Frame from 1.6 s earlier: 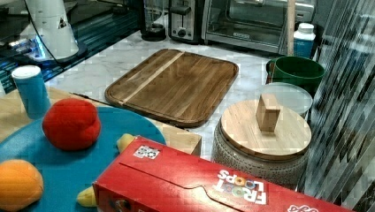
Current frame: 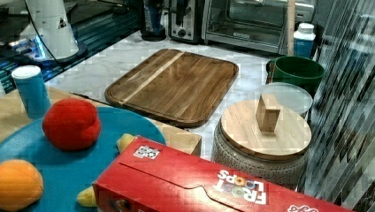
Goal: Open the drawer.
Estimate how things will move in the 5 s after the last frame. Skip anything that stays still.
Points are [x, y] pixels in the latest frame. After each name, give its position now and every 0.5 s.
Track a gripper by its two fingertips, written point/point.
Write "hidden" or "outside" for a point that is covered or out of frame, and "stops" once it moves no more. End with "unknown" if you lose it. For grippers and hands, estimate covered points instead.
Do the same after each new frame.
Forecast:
wooden drawer with black handle: [95, 151] [95, 151] [95, 151] [95, 151] [95, 151] [95, 151] [95, 151] [95, 151] [104, 141] [127, 116] [142, 100]
black robot gripper: [156, 33]/[178, 25] [132, 60]/[158, 51] [120, 75]/[148, 64] [109, 87]/[140, 75] [109, 98]/[140, 86] [111, 110]/[142, 97] [113, 117]/[145, 103] [115, 116]/[147, 102] [127, 107]/[155, 94] [155, 86]/[175, 75] [171, 73]/[186, 64]

